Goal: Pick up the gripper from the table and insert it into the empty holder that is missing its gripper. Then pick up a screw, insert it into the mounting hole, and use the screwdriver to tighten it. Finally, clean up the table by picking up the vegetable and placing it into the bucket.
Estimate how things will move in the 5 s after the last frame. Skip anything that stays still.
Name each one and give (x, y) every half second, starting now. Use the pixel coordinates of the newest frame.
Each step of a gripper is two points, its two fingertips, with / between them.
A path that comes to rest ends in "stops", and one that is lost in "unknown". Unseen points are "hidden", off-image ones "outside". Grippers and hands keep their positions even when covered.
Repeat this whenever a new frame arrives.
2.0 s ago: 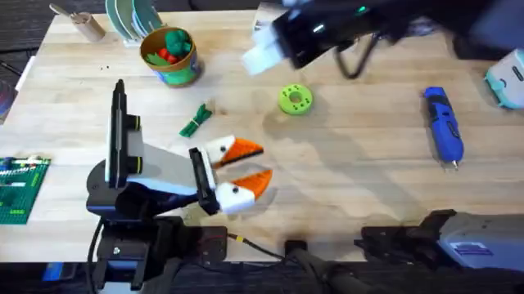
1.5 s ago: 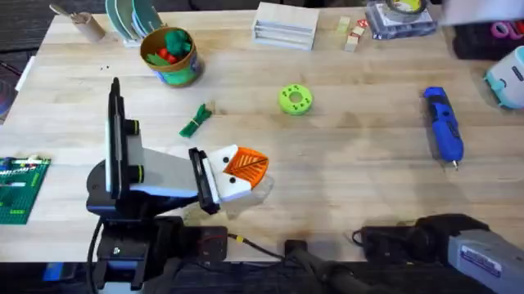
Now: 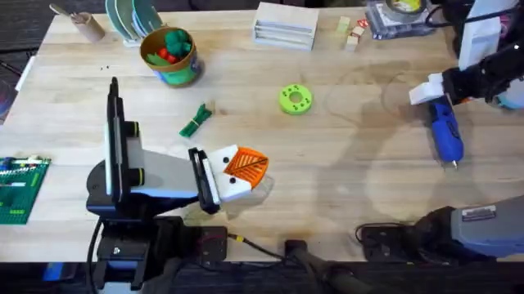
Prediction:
blue electric screwdriver: (444, 126) (444, 126) (444, 126) (444, 126) (444, 126) (445, 123) (457, 77) (440, 42) (385, 34) (292, 41) (235, 56)
right gripper: (416, 102)/(465, 100) (415, 107)/(464, 104) (415, 112)/(462, 108) (420, 114)/(456, 110) (426, 114)/(449, 110) (428, 109)/(451, 106) (445, 58)/(471, 56) (434, 12)/(462, 11) (382, 2)/(404, 0) (277, 10)/(292, 0) (208, 34)/(229, 8)

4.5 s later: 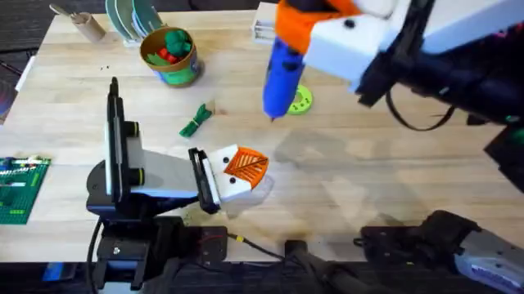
blue electric screwdriver: (292, 41) (235, 56) (217, 66) (207, 76) (206, 75) (205, 72) (205, 77) (203, 76) (205, 75) (206, 75) (203, 71)
right gripper: (277, 10)/(292, 0) (208, 34)/(229, 8) (188, 55)/(209, 30) (178, 71)/(198, 46) (177, 70)/(196, 44) (174, 67)/(194, 41) (175, 72)/(195, 47) (174, 72)/(193, 47) (175, 70)/(194, 45) stops

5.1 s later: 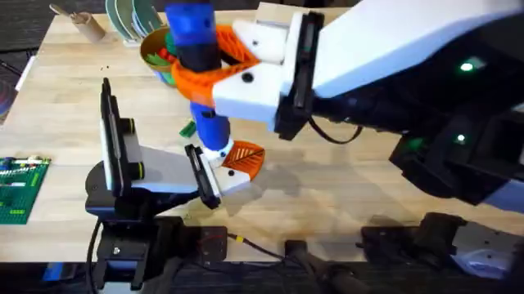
blue electric screwdriver: (201, 69) (251, 18) (341, 59) (338, 72) (337, 78) stops
left gripper: (264, 148)/(265, 150) (264, 148)/(265, 150) (264, 148)/(265, 150) (264, 148)/(265, 150) (262, 145)/(267, 154) (261, 143)/(267, 155) (249, 125)/(273, 166) (217, 107)/(254, 133) (147, 105)/(203, 104) (149, 103)/(206, 109) (170, 111)/(218, 119)
right gripper: (171, 65)/(192, 40) (228, 0)/(246, 0) (324, 65)/(326, 44) (317, 90)/(322, 49) (315, 75)/(341, 29) (314, 31)/(365, 0) (294, 16)/(348, 0) (289, 18)/(337, 0) stops

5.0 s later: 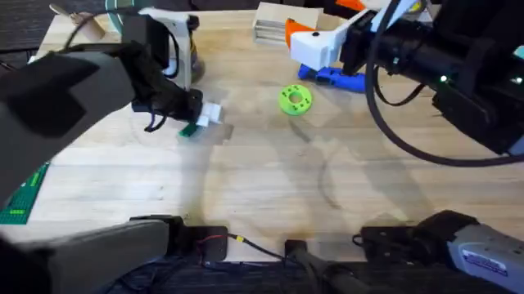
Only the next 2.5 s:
green toy asparagus bundle: (196, 120) (194, 116) (192, 112) (169, 30) (158, 40) (161, 47)
left gripper: (170, 111)/(218, 119) (179, 109)/(208, 115) (187, 108)/(197, 111) (163, 26)/(175, 29) (146, 36)/(167, 38) (123, 38)/(184, 41)

